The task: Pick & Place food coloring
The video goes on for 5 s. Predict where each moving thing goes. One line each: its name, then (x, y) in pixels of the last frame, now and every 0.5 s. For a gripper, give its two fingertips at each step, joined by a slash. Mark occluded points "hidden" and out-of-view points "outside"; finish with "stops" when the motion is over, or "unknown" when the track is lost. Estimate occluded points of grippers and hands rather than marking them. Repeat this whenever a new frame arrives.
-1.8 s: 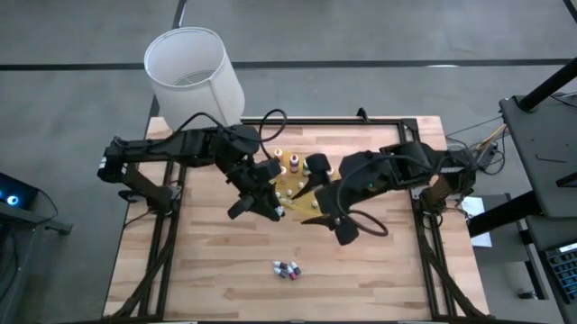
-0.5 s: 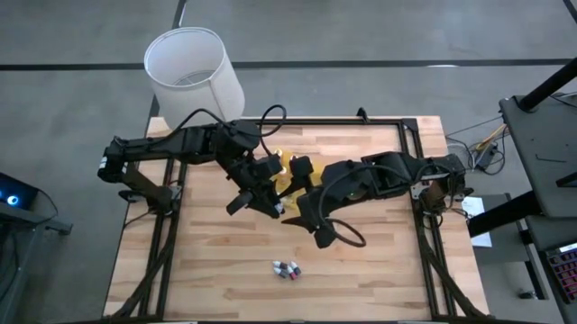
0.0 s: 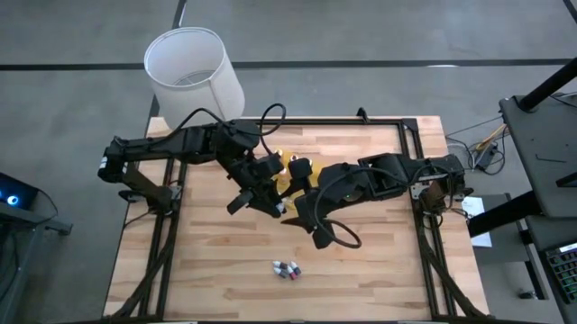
small white-capped food coloring bottle: (280, 207) (282, 209) (286, 209) (288, 209) (295, 208) hidden hidden hidden hidden hidden hidden
robot's left gripper: (283, 214)/(281, 216) (283, 213)/(281, 216) (283, 214)/(281, 216) (286, 205)/(280, 214) (271, 184)/(267, 196) (265, 183)/(264, 186) (260, 183)/(260, 183) stops
robot's right gripper: (282, 221)/(276, 202) (280, 216)/(277, 207) (280, 214)/(278, 209) (283, 212)/(281, 208) (297, 209)/(296, 205) (308, 199)/(308, 196) (312, 195)/(312, 192) (315, 189)/(316, 187) (314, 189)/(315, 187) (313, 188)/(316, 187) (317, 190)/(320, 189)

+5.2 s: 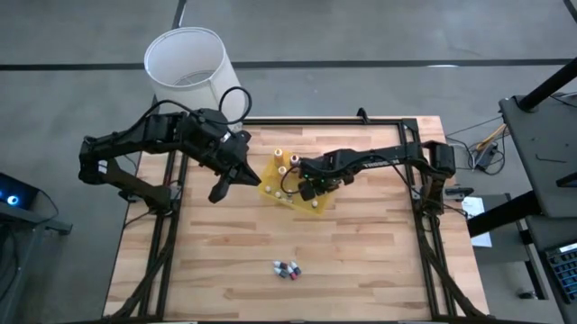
robot's left gripper: (260, 183)/(260, 183) (260, 183)/(260, 183) (260, 183)/(260, 183) (260, 183)/(260, 183) (260, 183)/(260, 183) (254, 184)/(254, 184) (250, 191)/(250, 191) (245, 192)/(245, 192) stops
robot's right gripper: (319, 191)/(322, 190) (323, 192)/(325, 191) (323, 192)/(326, 191) (321, 191)/(328, 189) (318, 191)/(327, 187) (312, 221)/(318, 213) (318, 250)/(323, 241) (306, 264)/(312, 256) (301, 270)/(308, 262) (291, 276)/(298, 268) (295, 274)/(302, 265)

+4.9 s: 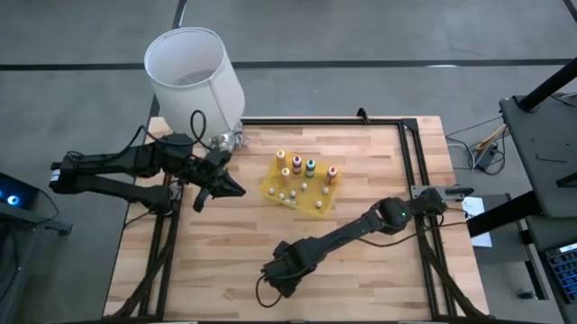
robot's left gripper: (245, 193)/(245, 193) (245, 193)/(245, 193) (245, 193)/(245, 193) (245, 193)/(245, 193) (245, 193)/(245, 193) (243, 194)/(243, 194) (259, 194)/(254, 203) (275, 202)/(270, 213) (283, 212)/(279, 222) (287, 210)/(283, 220) (290, 216)/(287, 225)
robot's right gripper: (295, 274)/(301, 266) (296, 272)/(301, 265) (299, 273)/(303, 266) (300, 271)/(301, 268) (296, 270)/(297, 266) (294, 248)/(295, 245) (292, 232)/(293, 229) (291, 228)/(293, 224) stops

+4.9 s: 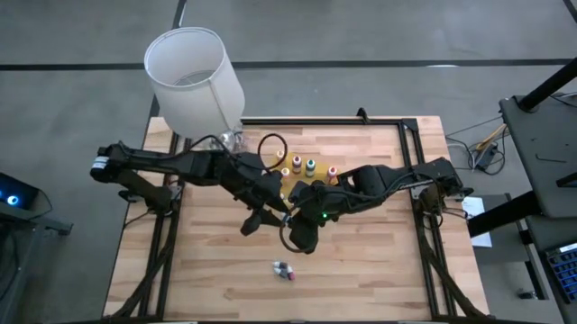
small dark food coloring bottle: (289, 221) (289, 221) (289, 220) (288, 220) (289, 221) (289, 221) (286, 213) (287, 202) (297, 192) hidden hidden
robot's left gripper: (290, 216)/(286, 226) (290, 214)/(286, 223) (291, 213)/(288, 223) (290, 216)/(288, 222) (290, 220)/(288, 223) (290, 221)/(288, 224) (289, 215)/(288, 218) (285, 195)/(285, 198) (297, 197)/(297, 200) (307, 185)/(307, 188) (300, 180)/(300, 183)
robot's right gripper: (290, 225)/(292, 222) (290, 225)/(292, 222) (290, 225)/(292, 222) (290, 225)/(292, 222) (291, 226)/(292, 223) (290, 227)/(292, 223) (300, 228)/(304, 216) (332, 200)/(337, 191) (334, 200)/(339, 191) (338, 200)/(342, 190) (340, 200)/(344, 190)

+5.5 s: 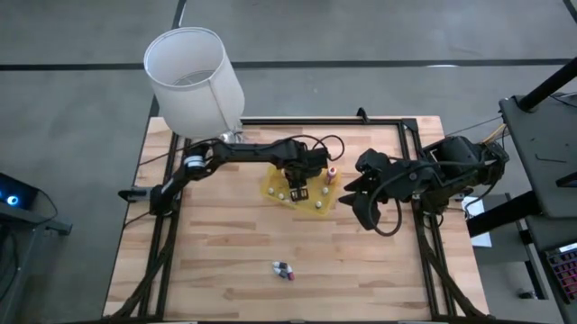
robot's left gripper: (298, 179)/(298, 182) (296, 178)/(296, 181) (295, 178)/(295, 180) (305, 191)/(304, 193) (308, 194)/(307, 197) (303, 198)/(303, 201) (302, 200)/(302, 203) (300, 203)/(300, 205) (299, 202)/(299, 207) (304, 201)/(303, 208) (303, 197)/(302, 205)

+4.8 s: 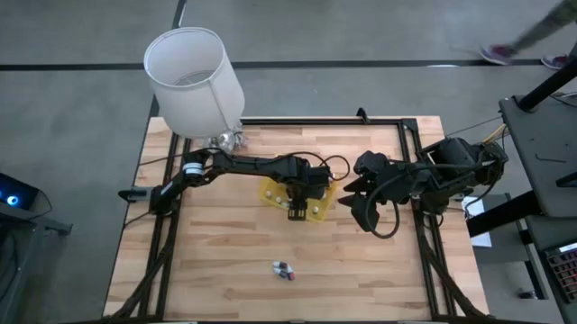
robot's left gripper: (302, 199)/(302, 207) (296, 200)/(296, 208) (278, 205)/(278, 214) (260, 200)/(260, 209) (254, 203)/(253, 211) stops
robot's right gripper: (340, 201)/(344, 190) (340, 201)/(344, 191) (341, 219)/(345, 208) (317, 243)/(319, 232) (308, 264)/(310, 252) (295, 271)/(298, 259) (294, 278)/(300, 269) (289, 276)/(297, 270) (290, 278)/(297, 272) stops

